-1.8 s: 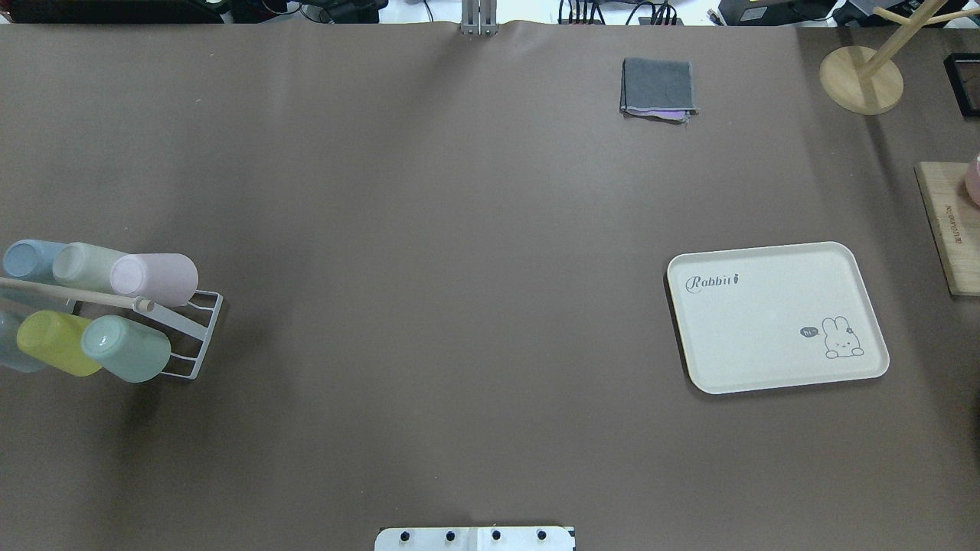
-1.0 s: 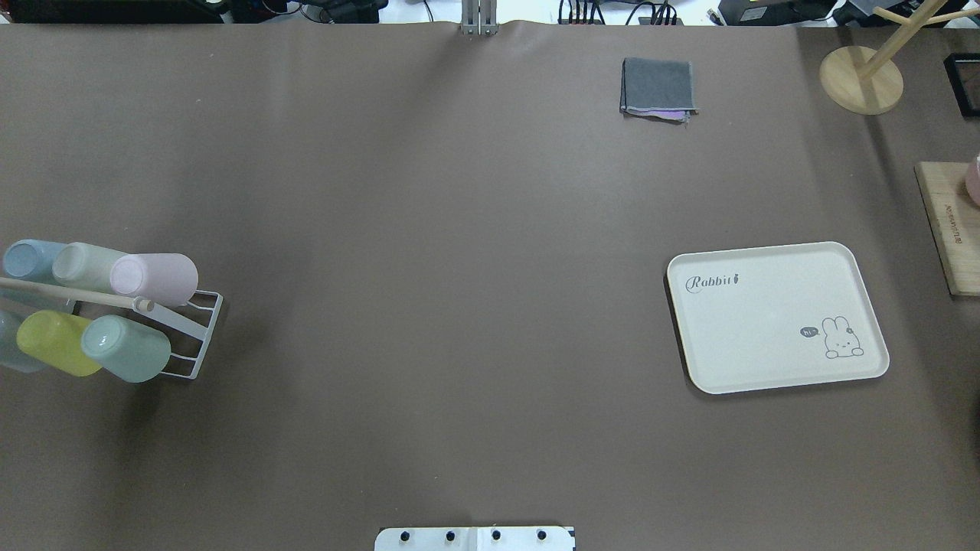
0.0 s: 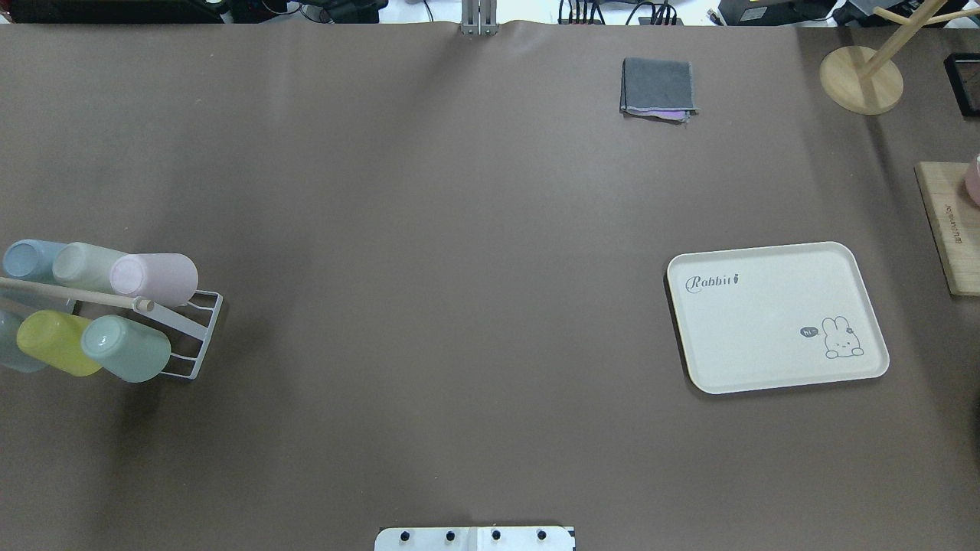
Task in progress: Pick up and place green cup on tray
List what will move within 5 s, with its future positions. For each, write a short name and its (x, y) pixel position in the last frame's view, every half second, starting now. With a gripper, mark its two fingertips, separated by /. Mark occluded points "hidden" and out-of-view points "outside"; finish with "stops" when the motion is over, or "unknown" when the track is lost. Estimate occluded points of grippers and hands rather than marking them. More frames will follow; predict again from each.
robot's left gripper: outside outside outside outside outside outside/(31, 270) (19, 265)/(70, 329) (11, 301)/(48, 376) (21, 318)/(29, 394) (50, 330)/(19, 394) (89, 367)/(43, 418)
robot's right gripper: outside outside outside outside outside outside (958, 224)/outside (935, 234)/outside (930, 244)/outside (902, 262)/(961, 266) (863, 271)/(920, 275)

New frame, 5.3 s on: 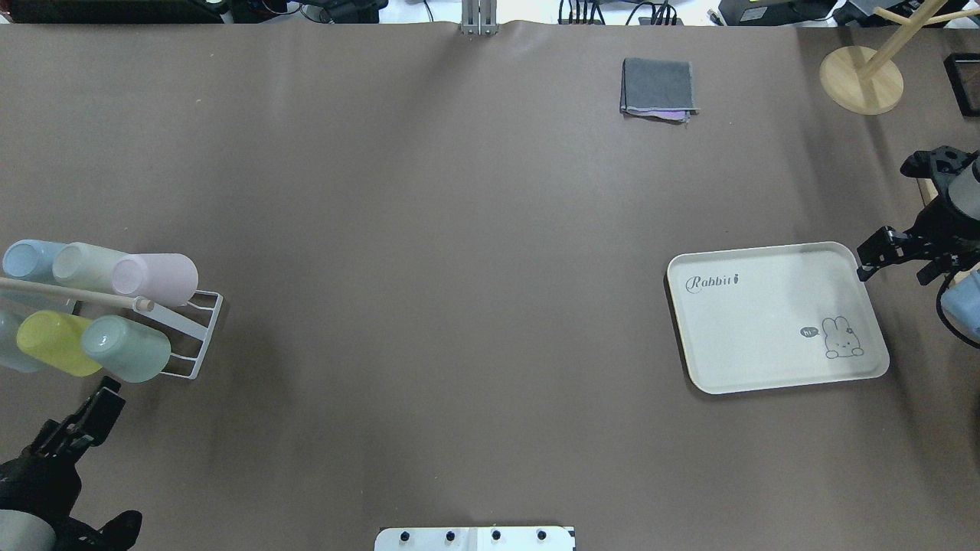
green cup: (127, 347) (127, 347) (127, 347) (127, 347) (127, 347) (126, 347) (124, 345) (122, 341) (119, 336) (117, 332) (108, 323)
white rabbit tray: (776, 317) (776, 317) (776, 317) (776, 317) (776, 317) (776, 317) (776, 314) (775, 308) (774, 301) stops
robot's left gripper: (109, 382)/(56, 424) (136, 394)/(73, 422) (149, 384)/(83, 403) (155, 360)/(87, 378) (152, 346)/(84, 364) (157, 337)/(91, 355) (159, 335)/(97, 353) (152, 329)/(103, 342) (152, 324)/(104, 335) (151, 319)/(102, 329) (139, 310)/(90, 320)
robot's right gripper: (861, 277)/(917, 280) (853, 281)/(905, 284) (848, 284)/(890, 286) (847, 284)/(884, 286) (853, 287)/(880, 289) (857, 288)/(876, 289) (856, 288)/(873, 289) (856, 288)/(869, 289) (860, 289)/(864, 289) stops

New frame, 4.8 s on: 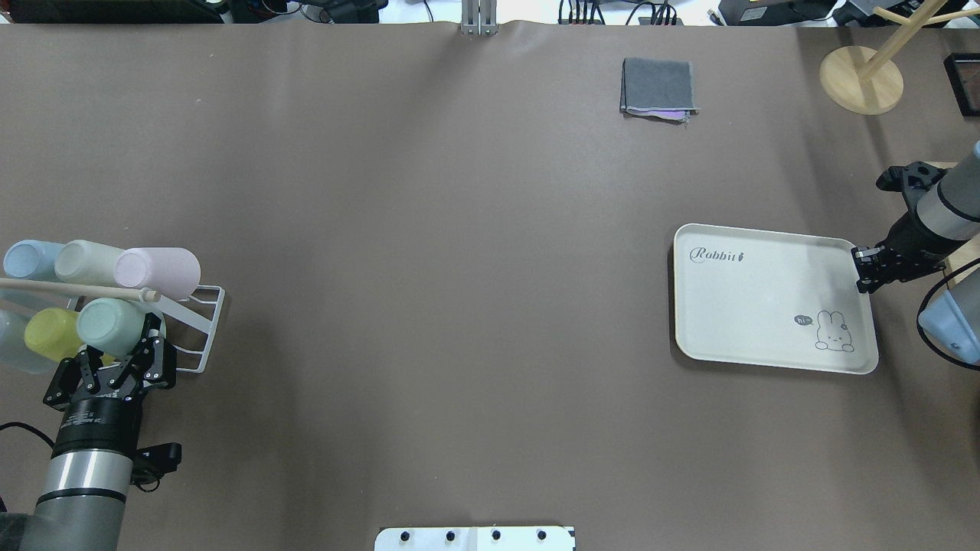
green cup: (115, 329) (101, 317) (95, 308) (62, 291) (53, 258) (55, 228) (80, 230) (157, 251) (276, 263) (306, 256) (375, 235)
white rabbit tray: (773, 298) (762, 297) (759, 285) (757, 266) (737, 250) (604, 224) (513, 247) (450, 282) (438, 297) (439, 303) (439, 305)
robot's left gripper: (147, 314)/(98, 324) (133, 304)/(83, 314) (127, 297)/(77, 307) (97, 278)/(44, 290) (87, 232)/(38, 248) (85, 199)/(64, 228) (92, 198)/(112, 241) (167, 226)/(205, 269) (270, 239)/(307, 277) (306, 222)/(343, 259) (374, 201)/(408, 233)
robot's right gripper: (859, 288)/(863, 288) (852, 280)/(856, 281) (857, 264)/(860, 264) (860, 248)/(863, 249) (838, 232)/(841, 233) (714, 208)/(717, 208) (607, 227)/(610, 228) (553, 259)/(556, 259) (540, 273)/(543, 273) (528, 269)/(555, 271) (551, 249)/(606, 253)

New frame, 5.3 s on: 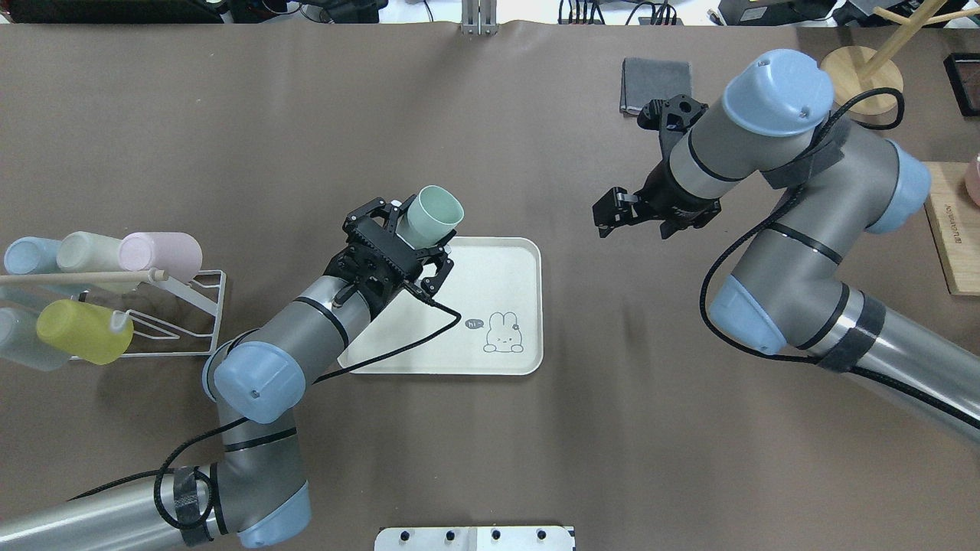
green cup: (429, 219) (444, 242) (441, 259) (450, 269) (455, 277) (456, 278) (456, 279) (456, 280) (459, 283) (457, 287) (457, 291)
robot's left gripper: (414, 201)/(447, 232) (434, 227)/(465, 258) (430, 243)/(458, 274) (442, 257)/(468, 288) (447, 264)/(472, 295) (451, 264)/(476, 294) (449, 265)/(474, 295) (449, 266)/(475, 297) (450, 268)/(477, 302) (448, 272)/(476, 307) (444, 275)/(475, 314)
robot's right gripper: (601, 233)/(656, 234) (698, 221)/(758, 214) (833, 210)/(893, 203) (942, 191)/outside outside outside outside outside outside outside outside

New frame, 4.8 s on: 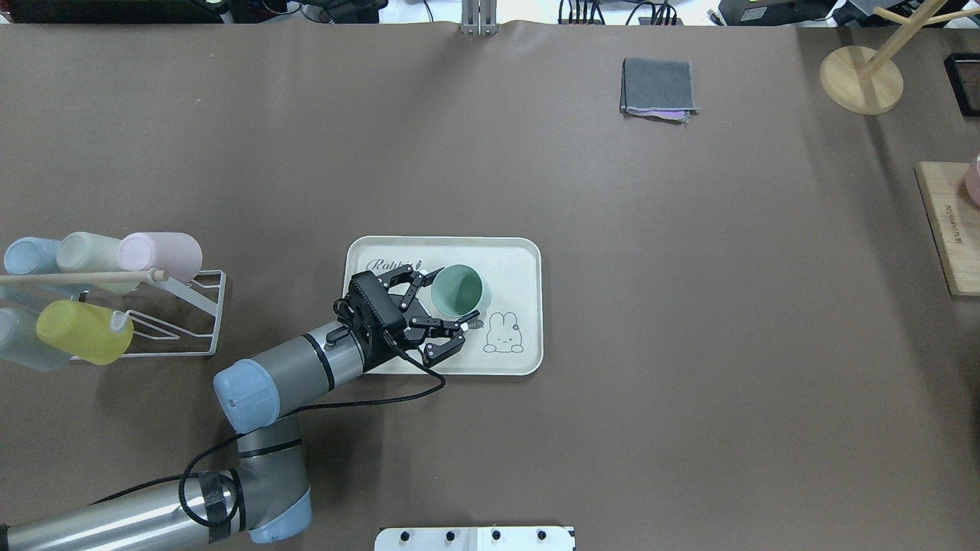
robot's left gripper: (447, 274)/(476, 311) (442, 274)/(474, 314) (448, 263)/(482, 309) (446, 182)/(488, 231) outside/(417, 45) outside outside outside outside outside outside

